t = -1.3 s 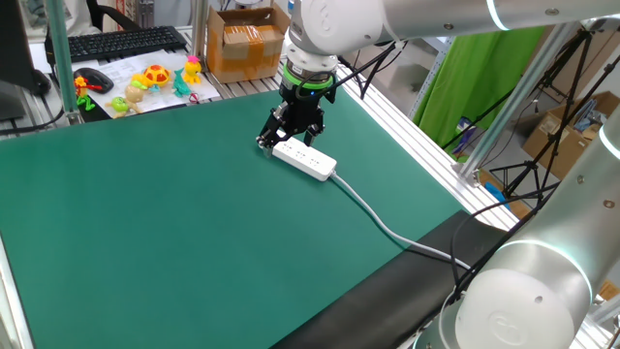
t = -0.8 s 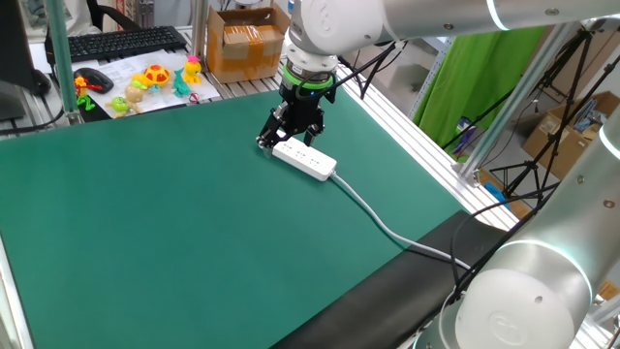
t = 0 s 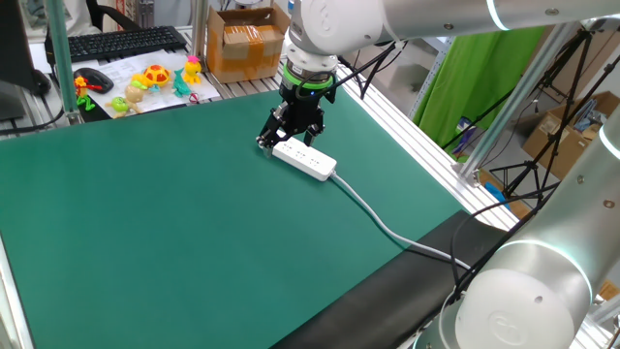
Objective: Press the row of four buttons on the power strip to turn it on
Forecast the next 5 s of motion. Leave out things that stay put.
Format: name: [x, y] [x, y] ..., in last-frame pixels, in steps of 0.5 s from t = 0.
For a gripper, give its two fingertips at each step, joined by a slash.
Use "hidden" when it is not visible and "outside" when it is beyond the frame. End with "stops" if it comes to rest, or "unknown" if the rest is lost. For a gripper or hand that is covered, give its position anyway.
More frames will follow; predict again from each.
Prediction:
gripper: [267, 156]/[305, 145] [271, 166]/[300, 160] [282, 166]/[290, 166] [288, 164]/[290, 164] [290, 165]/[291, 165] [289, 164]/[290, 164] [289, 164]/[291, 164] [304, 162]/[304, 162] [313, 160]/[313, 160] stops

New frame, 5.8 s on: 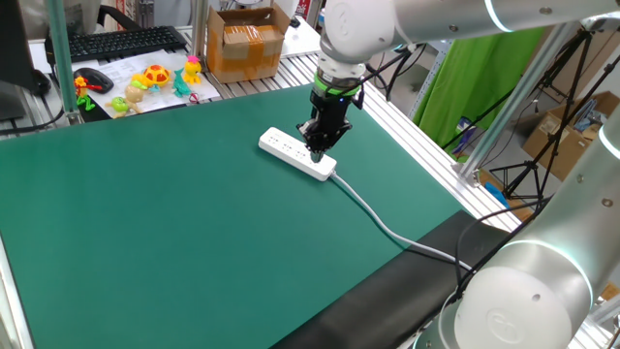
gripper: [315, 160]/[315, 160] [314, 160]/[314, 160] [314, 155]/[314, 155] [311, 142]/[311, 142] [315, 136]/[315, 136] [323, 137]/[323, 137] [321, 138]/[321, 138] [326, 140]/[326, 140] stops

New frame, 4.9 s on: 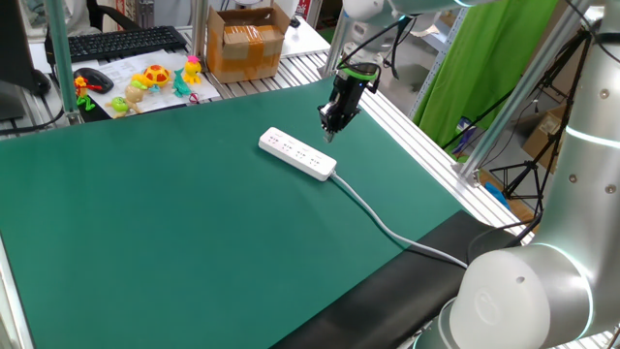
gripper: [327, 141]/[327, 141] [326, 141]/[326, 141] [326, 140]/[326, 140] [326, 141]/[326, 141] [328, 144]/[328, 144] [327, 145]/[327, 145] [325, 146]/[325, 146] [323, 148]/[323, 148] [320, 151]/[320, 151] stops

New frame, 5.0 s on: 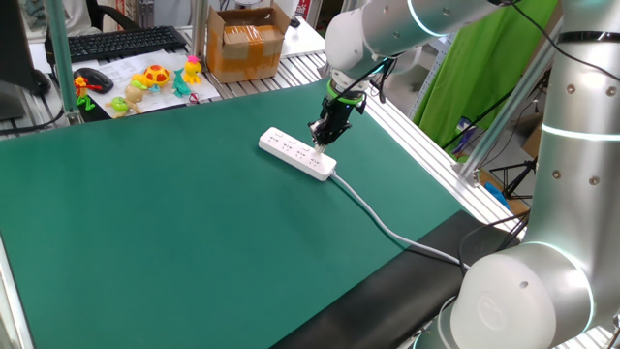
gripper: [319, 151]/[319, 151] [320, 154]/[320, 154] [321, 155]/[321, 155] [319, 153]/[319, 153] [319, 151]/[319, 151] [321, 148]/[321, 148] [321, 141]/[322, 141] [319, 142]/[325, 141] [315, 143]/[333, 138] [317, 145]/[339, 138] [319, 149]/[340, 142]

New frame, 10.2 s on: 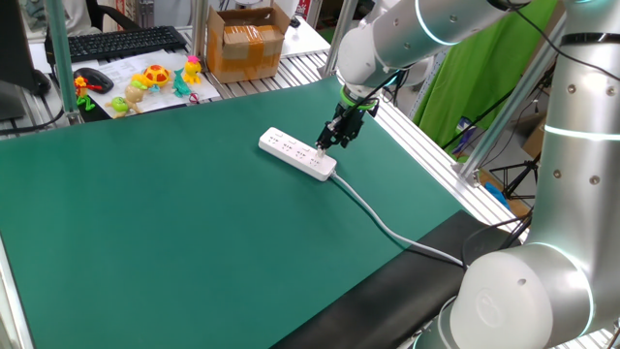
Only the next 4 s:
gripper: [322, 153]/[342, 145] [316, 152]/[338, 144] [313, 150]/[334, 142] [311, 150]/[332, 142] stops

